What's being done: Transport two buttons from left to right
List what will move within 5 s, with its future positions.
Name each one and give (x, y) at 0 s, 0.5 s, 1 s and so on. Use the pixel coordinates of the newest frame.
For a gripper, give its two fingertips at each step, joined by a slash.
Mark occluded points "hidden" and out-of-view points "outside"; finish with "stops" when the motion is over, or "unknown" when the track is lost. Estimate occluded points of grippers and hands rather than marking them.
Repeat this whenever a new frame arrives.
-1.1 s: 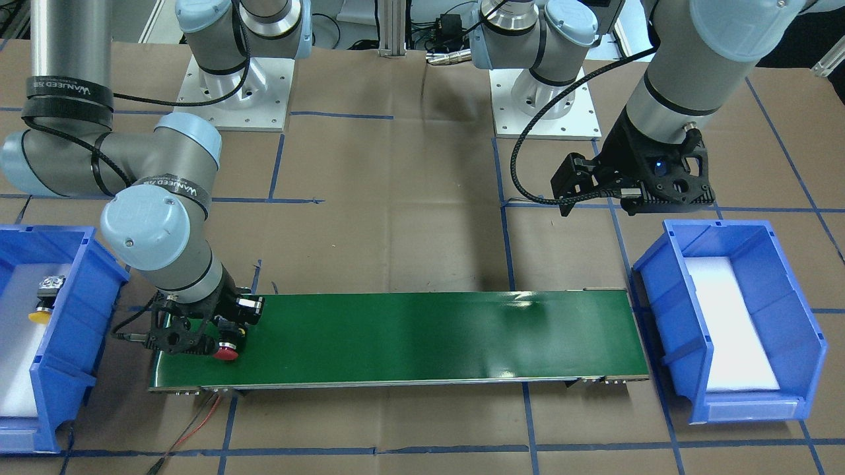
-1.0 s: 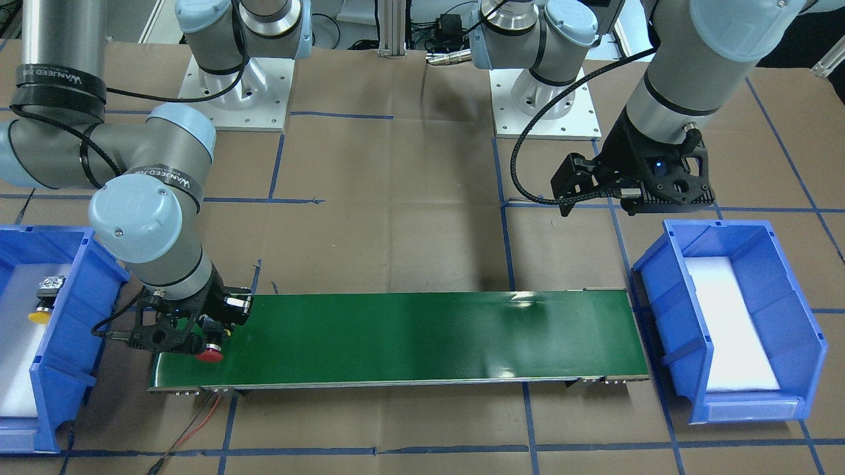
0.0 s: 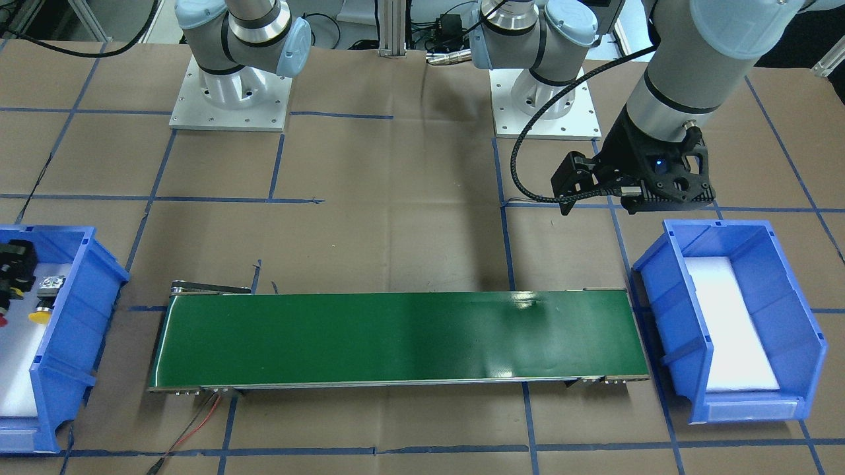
red push button: (4, 307) (10, 325) (15, 342) (21, 359) stops
robot's right gripper: (5, 286)/outside (1, 327)/outside (21, 347)/outside (40, 347)/(15, 348) (41, 349)/(10, 350) (42, 346)/outside outside (34, 290)/outside (202, 249)/(127, 249) (242, 166)/(171, 165) (248, 147)/(180, 146)

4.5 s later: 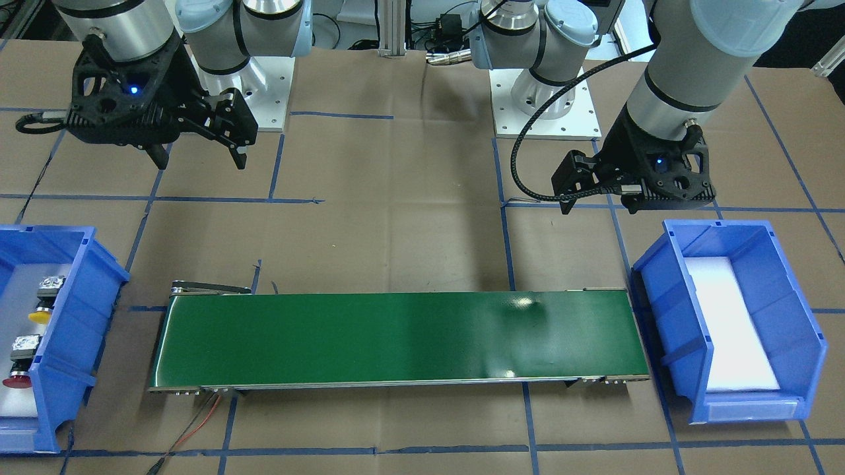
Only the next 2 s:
robot's right gripper: (241, 166)/(171, 166) (248, 147)/(180, 146) stops

